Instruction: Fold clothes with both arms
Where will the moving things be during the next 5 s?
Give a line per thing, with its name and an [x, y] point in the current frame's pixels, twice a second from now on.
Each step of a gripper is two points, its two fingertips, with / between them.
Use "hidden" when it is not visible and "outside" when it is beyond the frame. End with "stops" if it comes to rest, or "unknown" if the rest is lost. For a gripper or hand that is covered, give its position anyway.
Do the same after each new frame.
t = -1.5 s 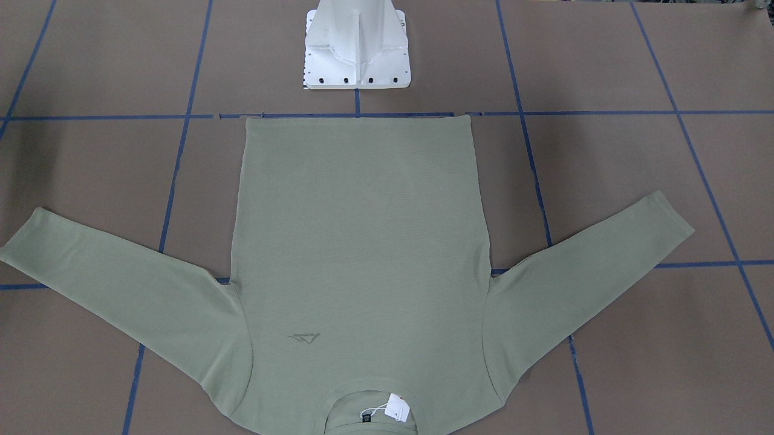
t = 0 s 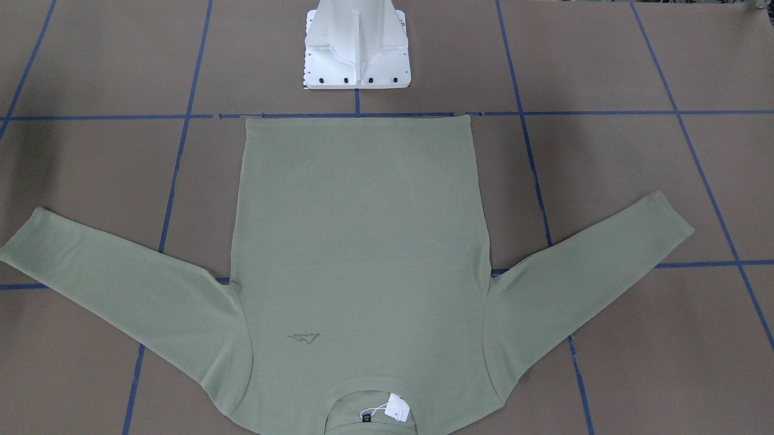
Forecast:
green long-sleeve shirt: [357, 286] [357, 286] [357, 286] [357, 286] [357, 286] [357, 286] [357, 286] [357, 286] [362, 286] [371, 286] [379, 286]
robot's left gripper: outside outside outside outside stops
robot's right gripper: outside outside outside [1, 253]/outside [13, 251]/outside [17, 252]/outside [17, 253]/outside [10, 253]/[9, 253] [21, 247]/[19, 247] [96, 234]/[94, 234] [264, 245]/[263, 245]

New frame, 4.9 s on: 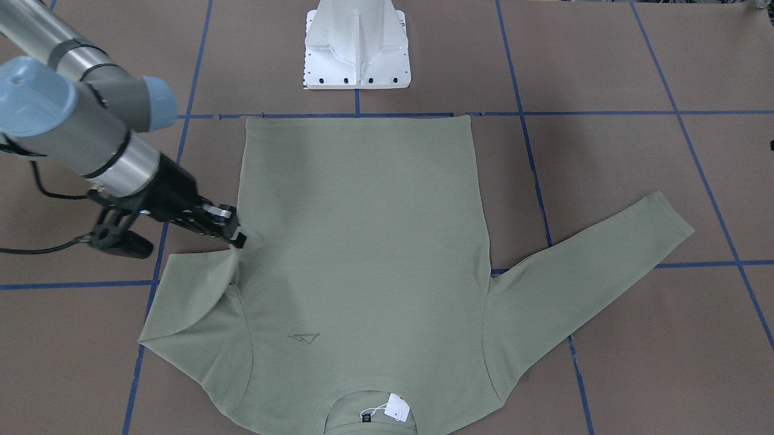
green long-sleeve shirt: [379, 286] [385, 286] [392, 286] stops
robot's left gripper: outside/[773, 148] outside/[769, 146] outside/[770, 145] outside/[771, 146] outside/[771, 149] outside/[766, 163] [773, 198]/[736, 186] [736, 219]/[700, 211] [705, 227]/[675, 221] stops
robot's right gripper: [244, 243]/[243, 243] [423, 246]/[421, 246] [486, 234]/[484, 234] [495, 248]/[493, 248] [510, 259]/[487, 257] [519, 241]/[469, 236] [398, 246]/[356, 238] [292, 233]/[256, 225] [253, 228]/[219, 219] [249, 224]/[215, 216] [249, 220]/[214, 212]

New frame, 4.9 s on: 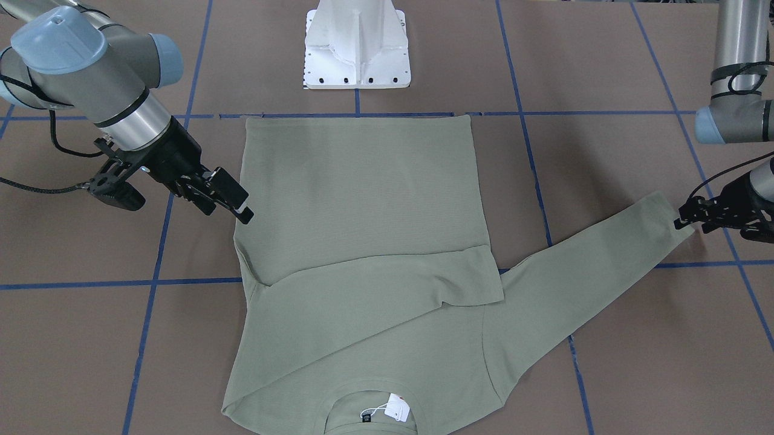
green long-sleeve shirt: [397, 285] [395, 286] [393, 286] [392, 286] [382, 285] [372, 283] [368, 283] stops
robot's left gripper: [701, 230]/[675, 226] [692, 230]/[671, 226] [672, 227]/[671, 227] [643, 216]/[642, 216] [545, 218]/[543, 218] [390, 220]/[389, 220] [293, 244]/[292, 244] [267, 257]/[266, 257] [252, 256]/[242, 257] [273, 226]/[235, 223] [337, 176]/[302, 168]
robot's right gripper: [249, 220]/[214, 212] [248, 219]/[213, 212] [247, 219]/[213, 212] [236, 217]/[202, 210] [186, 219]/[149, 214] [129, 219]/[90, 215] [80, 212]/[41, 210] [65, 211]/[26, 209] [63, 210]/[24, 208] [66, 206]/[27, 205] [142, 178]/[109, 173]

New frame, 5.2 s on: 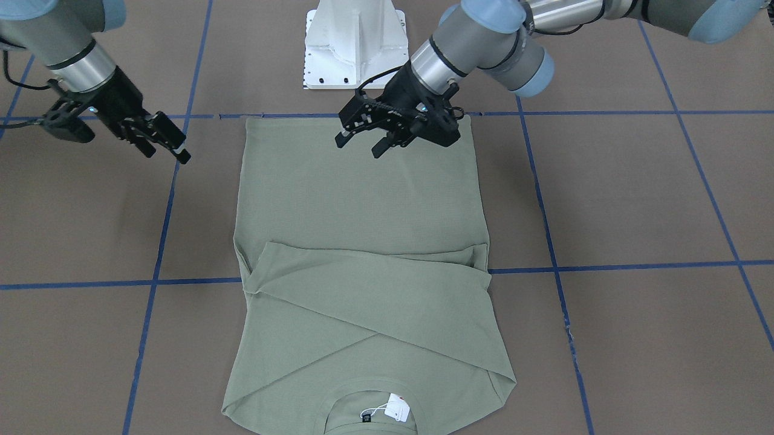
robot's left gripper: [370, 157]/[336, 147] [407, 132]/[376, 119] [410, 131]/[379, 118] [414, 133]/[383, 120] [418, 132]/[387, 120] [421, 131]/[390, 119] [426, 128]/[396, 116] [453, 124]/[425, 114] [482, 122]/[455, 118] [488, 119]/[460, 123] [477, 116]/[452, 121]
robot's right gripper: [186, 162]/[153, 157] [242, 135]/[213, 128] [252, 128]/[228, 120] [265, 123]/[242, 115] [264, 127]/[242, 119] [258, 127]/[247, 123] [253, 124]/[252, 123] [257, 115]/[256, 115] [267, 103]/[266, 102] stops

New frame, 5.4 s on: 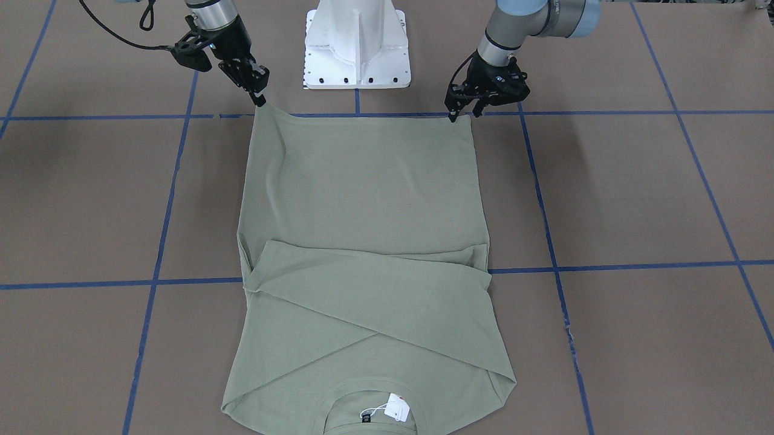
green long-sleeve shirt: [366, 282] [365, 280] [365, 279] [364, 278] [363, 272] [354, 244] [354, 254] [357, 274] [359, 287] [359, 293] [360, 297]
robot's left gripper: [474, 116]/[451, 120] [473, 117]/[454, 121] [470, 118]/[456, 121] [460, 115]/[459, 115] [445, 88]/[445, 88] [434, 51]/[433, 51] [441, 66]/[440, 66] [471, 132]/[470, 132] [489, 212]/[488, 213] [502, 285]/[501, 285] [507, 326]/[506, 326]
robot's right gripper: [261, 107]/[261, 106] [258, 110]/[257, 110] [258, 110]/[257, 110] [257, 111]/[256, 110] [247, 89]/[246, 89] [235, 67]/[234, 67] [215, 95]/[214, 95] [213, 157]/[212, 156] [199, 243]/[198, 243] [215, 325]/[214, 324] [219, 351]/[218, 350]

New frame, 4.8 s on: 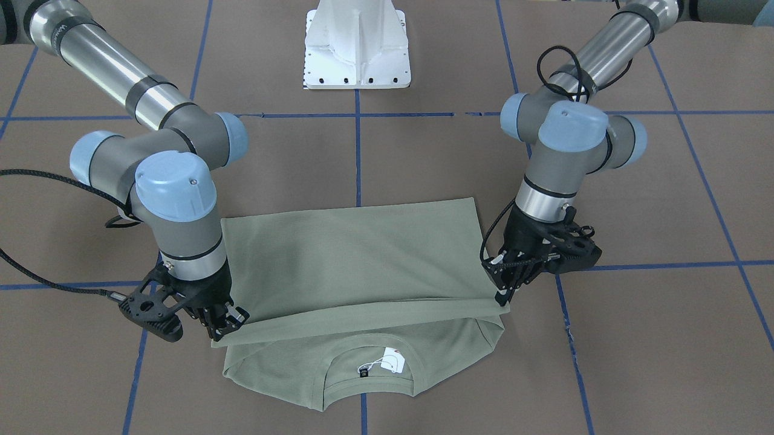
green long-sleeve shirt: [359, 296] [360, 299] [360, 300] [360, 300] [360, 300] [360, 300] [360, 300] [360, 300] [359, 300] [338, 280] [311, 255]
robot's left gripper: [503, 318]/[502, 318] [512, 331]/[511, 331] [512, 332]/[510, 332] [520, 329]/[498, 333] [511, 312]/[487, 314] [514, 302]/[490, 303] [513, 301]/[489, 302] [514, 301]/[490, 302] [514, 301]/[490, 303] [511, 299]/[486, 300] [480, 256]/[455, 254]
robot's right gripper: [221, 346]/[219, 345] [217, 354]/[216, 354] [219, 356]/[216, 354] [227, 357]/[212, 349] [227, 302]/[207, 293] [233, 255]/[212, 244] [239, 240]/[216, 227] [240, 238]/[217, 225] [234, 235]/[225, 230] [226, 222]/[225, 221] [210, 154]/[209, 153]

